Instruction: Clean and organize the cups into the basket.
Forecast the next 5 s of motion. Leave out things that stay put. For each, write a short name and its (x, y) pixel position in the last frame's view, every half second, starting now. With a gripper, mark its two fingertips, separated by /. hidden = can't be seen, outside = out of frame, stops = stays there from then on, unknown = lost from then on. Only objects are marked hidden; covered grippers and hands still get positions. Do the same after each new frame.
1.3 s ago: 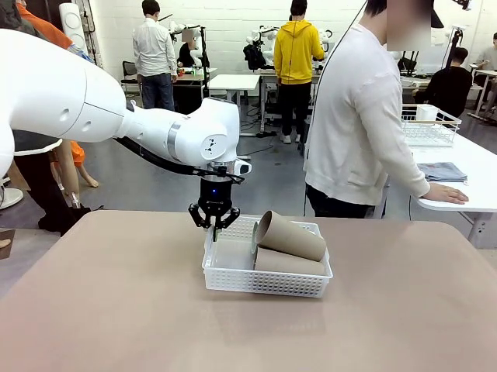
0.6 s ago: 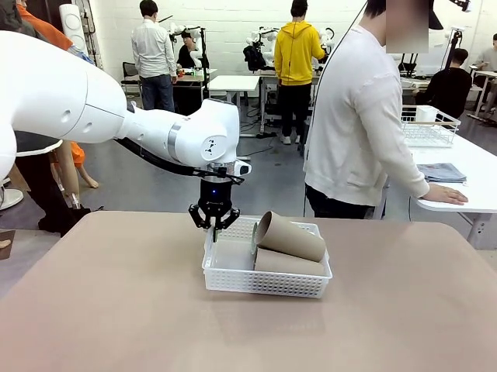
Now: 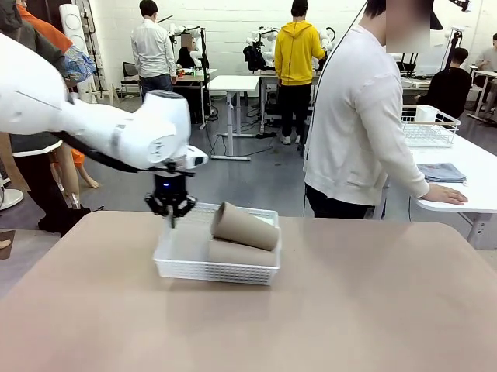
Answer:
white plastic basket: (218, 245) (176, 253) (138, 263) (116, 262) (112, 259) (111, 256) stops
brown cup: (245, 227) (204, 234) (167, 241) (147, 239) (142, 235) (140, 231) (137, 228) stops
brown cup: (241, 257) (198, 265) (160, 272) (139, 270) (135, 266) (134, 262) (133, 258) stops
mint green cup: hidden hidden (170, 243) (150, 242) hidden hidden hidden hidden hidden hidden hidden
robot's left gripper: (172, 226)/(170, 226) (129, 229)/(127, 229) (94, 249)/(92, 249) (71, 250)/(69, 250) (66, 247)/(64, 247) (71, 236)/(63, 237) (82, 233)/(52, 235) (83, 232)/(53, 234) (84, 221)/(48, 225) (96, 190)/(53, 191) (109, 198)/(66, 197)

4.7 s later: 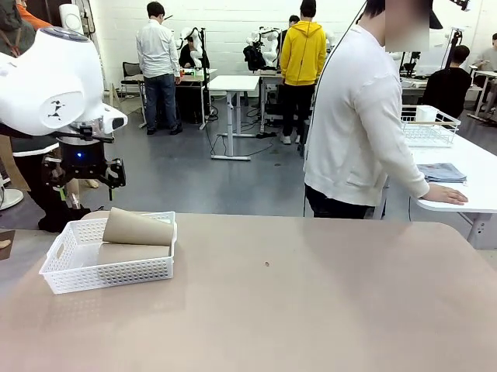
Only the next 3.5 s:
robot's left gripper: (107, 196)/(64, 196) (108, 196)/(65, 196) (112, 186)/(71, 191) (34, 146)/(13, 167) outside outside stops

